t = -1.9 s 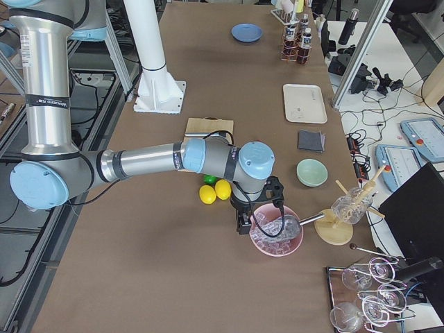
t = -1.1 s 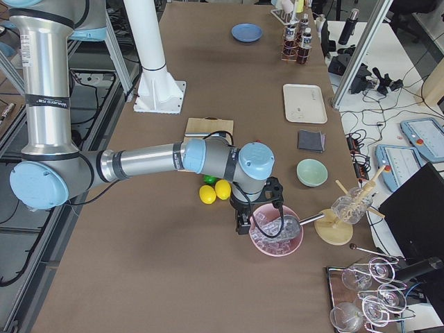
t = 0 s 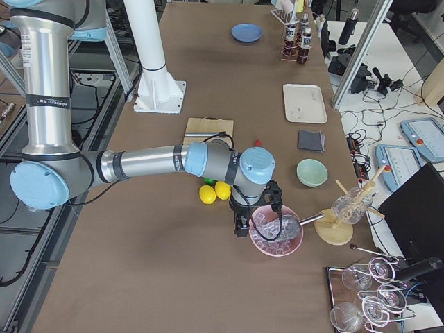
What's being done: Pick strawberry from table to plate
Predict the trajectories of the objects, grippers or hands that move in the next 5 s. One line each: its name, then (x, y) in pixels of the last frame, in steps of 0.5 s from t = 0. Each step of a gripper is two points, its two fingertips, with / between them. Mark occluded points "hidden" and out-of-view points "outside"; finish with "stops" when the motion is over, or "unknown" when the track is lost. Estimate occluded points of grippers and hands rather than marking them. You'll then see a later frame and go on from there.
blue plate: (247, 33) (247, 33) (247, 33) (247, 33) (247, 33) (247, 33) (247, 33) (246, 32) (246, 33) (248, 39) (250, 45)
robot's left gripper: outside outside (245, 0)/(244, 5) (249, 12)/(248, 17) (249, 16)/(248, 21) (248, 19)/(246, 25) (247, 22)/(245, 27) (246, 24)/(244, 28) (245, 27)/(245, 28) (247, 27)/(247, 28) (249, 32)/(249, 32)
robot's right gripper: (234, 206)/(238, 231) (233, 205)/(237, 230) (237, 199)/(242, 223) (239, 194)/(246, 217) (237, 192)/(245, 215) (237, 191)/(245, 213) (236, 190)/(245, 212) (236, 190)/(245, 212) (236, 189)/(245, 211) (243, 181)/(252, 203) (253, 155)/(260, 175)

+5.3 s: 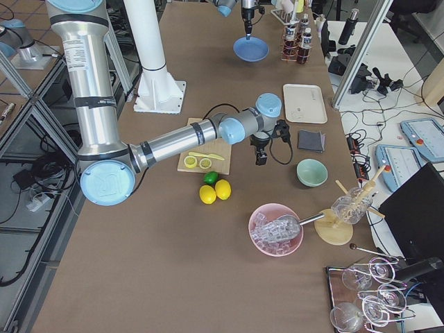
blue plate: (251, 49) (244, 65) (236, 82) (230, 95) stops
red strawberry: hidden hidden hidden (258, 142) (261, 135) (263, 128) (259, 119) (245, 109) (231, 98) stops
robot's left gripper: (247, 41)/(247, 41) (242, 64)/(242, 64) (231, 80)/(231, 80) (223, 86)/(223, 86) (222, 86)/(223, 86) (222, 85)/(224, 87) (235, 70)/(238, 73) (249, 49)/(251, 54) (252, 44)/(252, 48) stops
robot's right gripper: (252, 145)/(258, 163) (254, 136)/(258, 152) (256, 135)/(260, 150) (256, 136)/(260, 150) (254, 138)/(258, 149) (258, 137)/(259, 142) (259, 114)/(260, 119) (241, 97)/(241, 101) (228, 95)/(229, 100) (227, 97)/(228, 101) (227, 93)/(228, 103)

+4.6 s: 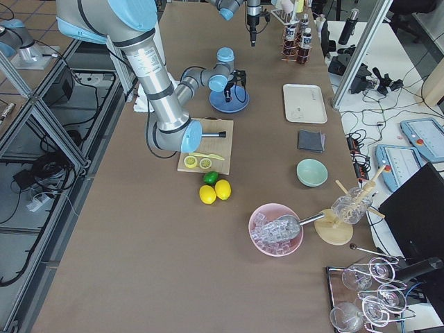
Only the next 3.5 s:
robot's left gripper: (250, 43)/(251, 48) (250, 42)/(251, 47) (255, 29)/(256, 33) (259, 0)/(257, 6) outside outside stops
robot's right gripper: (227, 97)/(228, 101) (228, 91)/(229, 102) (245, 91)/(246, 105) (260, 131)/(265, 148) (256, 186)/(264, 209) (247, 210)/(254, 235) (246, 212)/(253, 237) (246, 213)/(253, 239)

